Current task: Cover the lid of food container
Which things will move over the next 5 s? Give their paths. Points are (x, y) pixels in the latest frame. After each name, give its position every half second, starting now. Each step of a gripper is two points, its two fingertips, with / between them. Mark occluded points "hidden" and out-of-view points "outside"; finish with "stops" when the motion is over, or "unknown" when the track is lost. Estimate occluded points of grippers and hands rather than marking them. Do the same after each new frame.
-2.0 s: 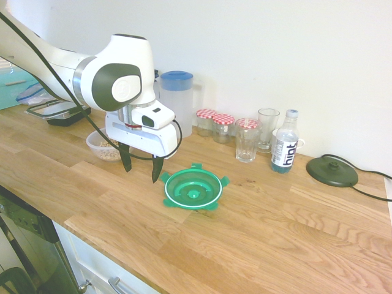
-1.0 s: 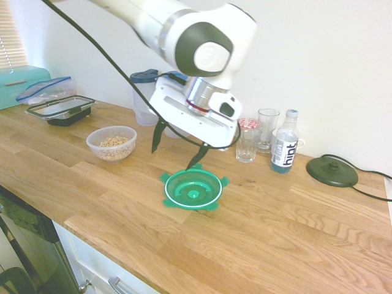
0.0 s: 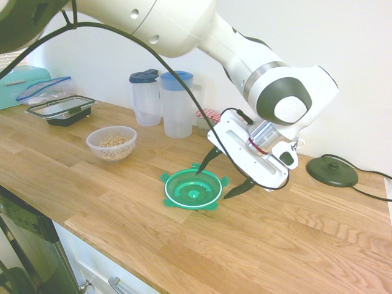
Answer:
green container lid: (194, 189) (194, 189) (194, 189) (192, 188) (191, 187) (188, 187) (189, 168) (195, 133) (189, 105) (173, 83) (146, 92)
gripper: (225, 196)/(202, 175) (219, 197)/(197, 176) (216, 200)/(195, 178) (215, 201)/(197, 181) (210, 200)/(199, 189) (207, 199)/(203, 196) (203, 202)/(203, 202) (223, 160)/(223, 160) (208, 73)/(208, 73) (184, 61)/(184, 61) (139, 72)/(139, 72)

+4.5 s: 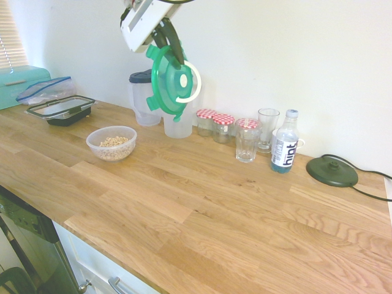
green container lid: (172, 81) (145, 93) (117, 104) (106, 110) (109, 112) (111, 116) (111, 119) (111, 121) (111, 121) (110, 122) (108, 126)
gripper: (182, 61)/(182, 61) (137, 74)/(137, 74) (107, 88)/(107, 88) (104, 94)/(104, 94) (106, 94)/(106, 94) (106, 99)/(106, 99) (106, 106)/(106, 106) (108, 104)/(108, 104) (107, 104)/(107, 104) (107, 106)/(107, 106) (99, 109)/(99, 113)

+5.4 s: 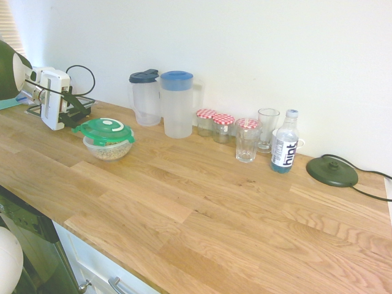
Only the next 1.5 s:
gripper: (86, 113)/(85, 123) (79, 109)/(73, 126) (76, 97)/(58, 111) (103, 104)/(73, 106)

